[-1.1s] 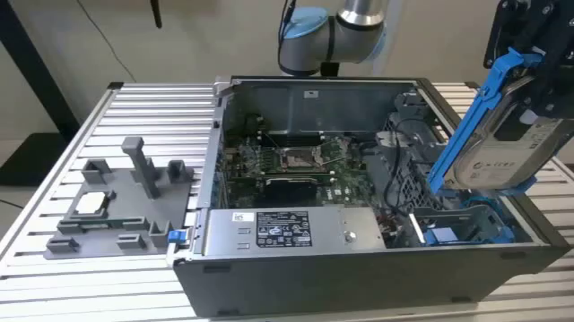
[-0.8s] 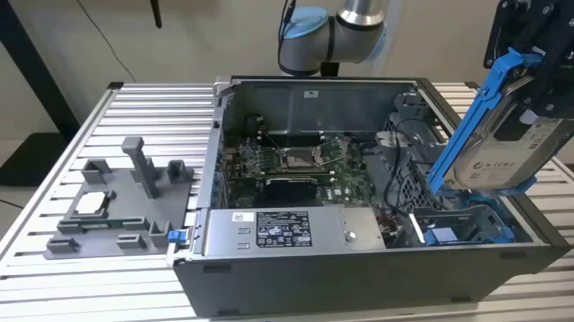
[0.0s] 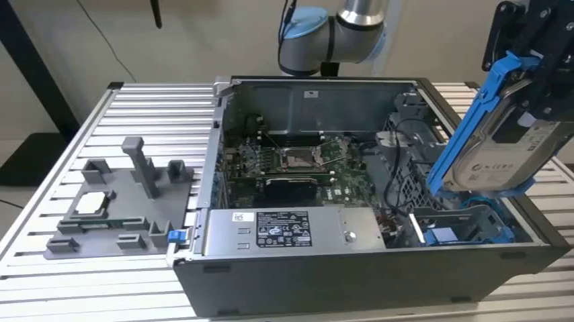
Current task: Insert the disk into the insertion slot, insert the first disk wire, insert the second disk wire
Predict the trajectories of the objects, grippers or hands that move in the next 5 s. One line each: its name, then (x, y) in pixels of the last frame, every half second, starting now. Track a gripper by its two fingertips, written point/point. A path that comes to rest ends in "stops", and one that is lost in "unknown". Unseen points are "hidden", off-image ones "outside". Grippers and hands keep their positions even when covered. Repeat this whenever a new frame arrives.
hard disk in blue caddy: (504, 136) (503, 138) (502, 139) (500, 141) (499, 143) (498, 145) (496, 148) (495, 150) (494, 152) stops
gripper: (494, 132)/(494, 132) (492, 136)/(492, 136) (490, 138)/(490, 138) (490, 139)/(490, 139) (489, 139)/(489, 139) (488, 141)/(488, 141) (487, 144)/(487, 144) (486, 147)/(486, 147) stops

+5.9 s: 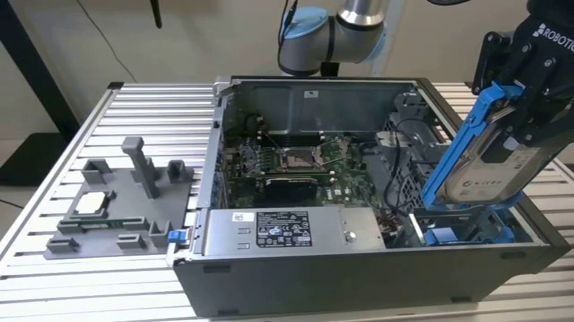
hard disk in blue caddy: (491, 156) (491, 156) (489, 158) (486, 161) (486, 163) (486, 165) (486, 165) (486, 165) stops
gripper: (483, 153)/(483, 153) (483, 153)/(483, 153) (481, 154)/(481, 154) (477, 157)/(477, 157) (476, 160)/(476, 160) (477, 161)/(477, 161) (477, 161)/(477, 161) (477, 163)/(477, 163) stops

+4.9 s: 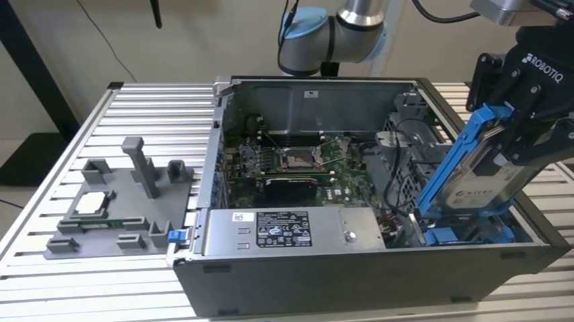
hard disk in blue caddy: (483, 168) (481, 172) (479, 176) (478, 179) (477, 180) (476, 182) (476, 182) (476, 182) (477, 182) (472, 188) (470, 191)
gripper: (475, 165)/(475, 165) (473, 169)/(473, 169) (472, 173)/(472, 173) (470, 176)/(470, 176) (471, 178)/(471, 178) (470, 180)/(470, 180) stops

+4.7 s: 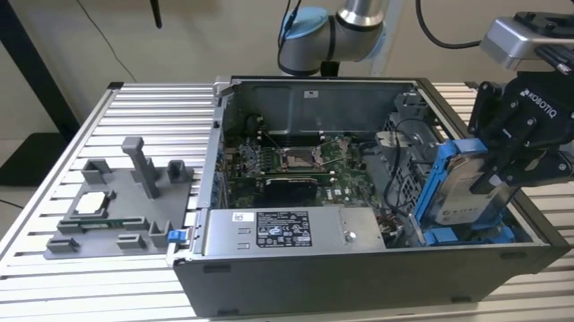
hard disk in blue caddy: (470, 191) (470, 191) (463, 201) (447, 226) (440, 236) stops
gripper: (472, 183)/(472, 183) (472, 182)/(472, 182) (472, 182)/(472, 182) (462, 146)/(503, 204) (466, 138)/(509, 196) (465, 137)/(506, 194) (465, 138)/(506, 195) (467, 138)/(507, 196) (467, 139)/(508, 196) (468, 139)/(509, 196) (465, 139)/(504, 196)

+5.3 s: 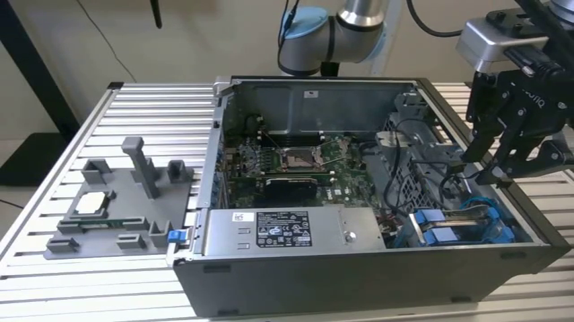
gripper: (464, 139)/(503, 195) (464, 139)/(503, 195) (461, 137)/(499, 193) (457, 136)/(494, 191) (454, 136)/(491, 191) (452, 136)/(488, 191) (449, 136)/(484, 190) (446, 137)/(480, 190) stops

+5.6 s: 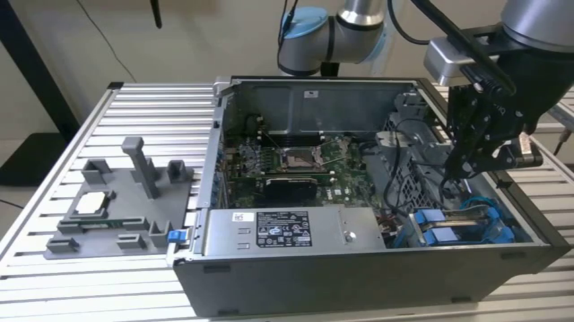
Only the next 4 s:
gripper: (454, 173)/(454, 173) (454, 173)/(454, 173) (454, 173)/(454, 173) (454, 174)/(454, 174) (455, 175)/(455, 175) (458, 177)/(458, 177) (461, 179)/(461, 179) (464, 181)/(464, 181) (467, 183)/(467, 183)

